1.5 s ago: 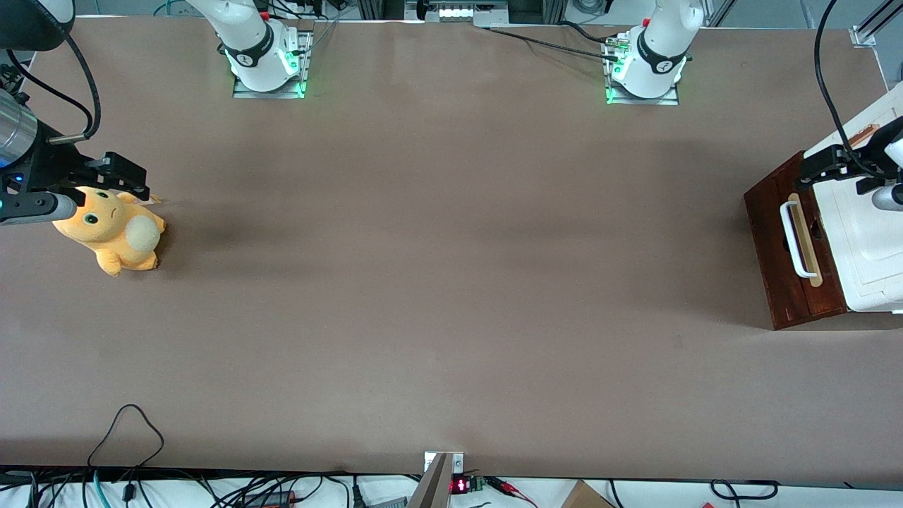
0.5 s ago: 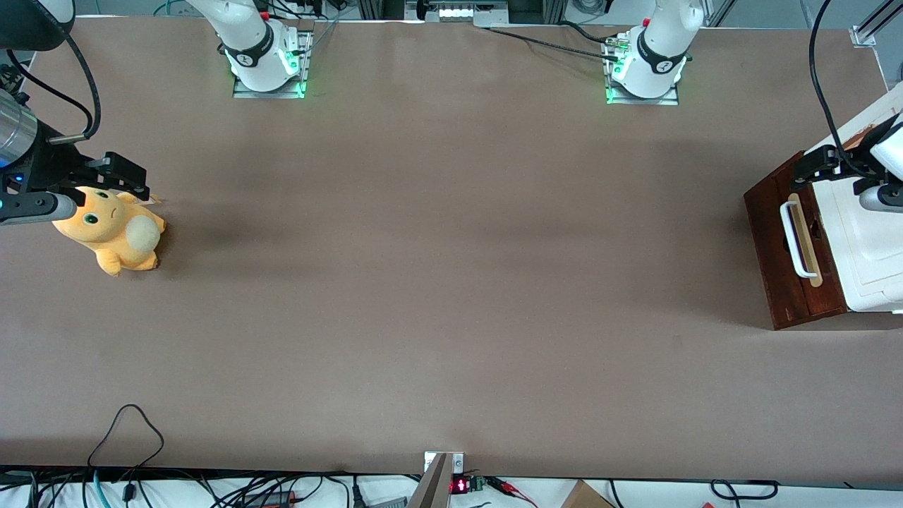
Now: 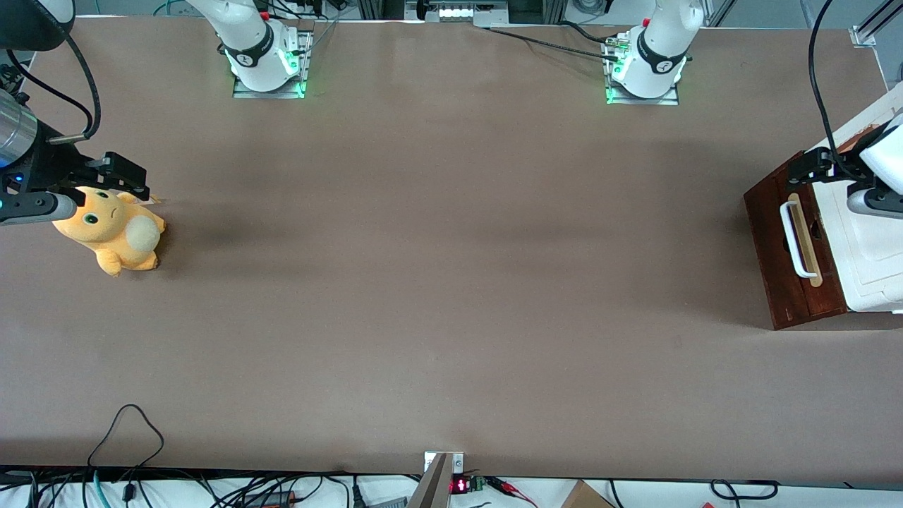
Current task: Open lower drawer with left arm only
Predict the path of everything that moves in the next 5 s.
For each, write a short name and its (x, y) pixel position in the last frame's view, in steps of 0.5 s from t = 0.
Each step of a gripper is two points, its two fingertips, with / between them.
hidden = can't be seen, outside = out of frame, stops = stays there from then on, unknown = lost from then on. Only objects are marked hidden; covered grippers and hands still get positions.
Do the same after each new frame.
gripper: (789, 186)/(847, 193) (790, 196)/(856, 198) (764, 215)/(823, 201) (748, 224)/(790, 209) (761, 218)/(794, 204) (767, 224)/(796, 212) (777, 239)/(806, 227) (778, 244)/(807, 233) (782, 239)/(806, 229) (789, 237)/(806, 229) (794, 235)/(809, 228)

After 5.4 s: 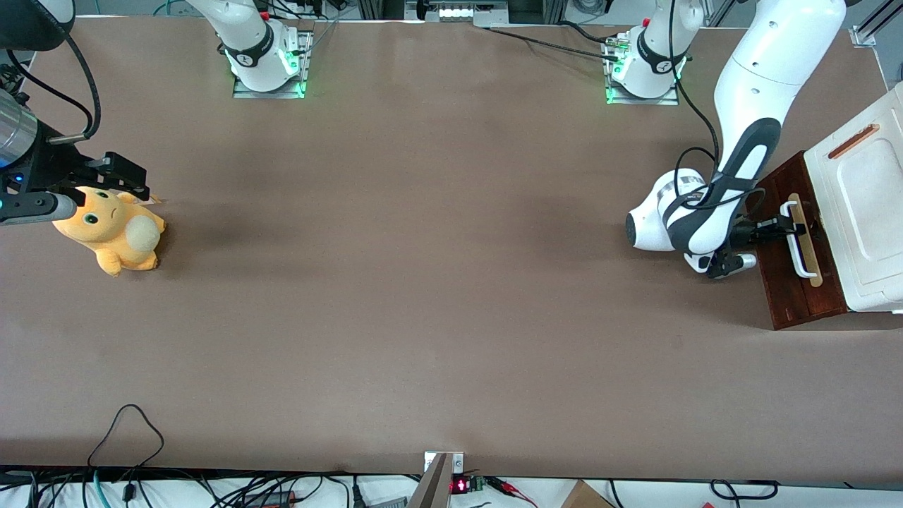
wooden lower drawer with white handle: (840, 240) (838, 240) (837, 240) (831, 240) (814, 240) (799, 240) stops
gripper: (797, 234)/(807, 229) (799, 233)/(809, 228) (803, 231)/(808, 228) (796, 232)/(801, 230) (776, 234)/(781, 232) (762, 234)/(766, 232) (756, 234)/(761, 232) (732, 242)/(752, 232) (709, 242)/(744, 230) (706, 252)/(757, 240) (727, 226)/(781, 222)

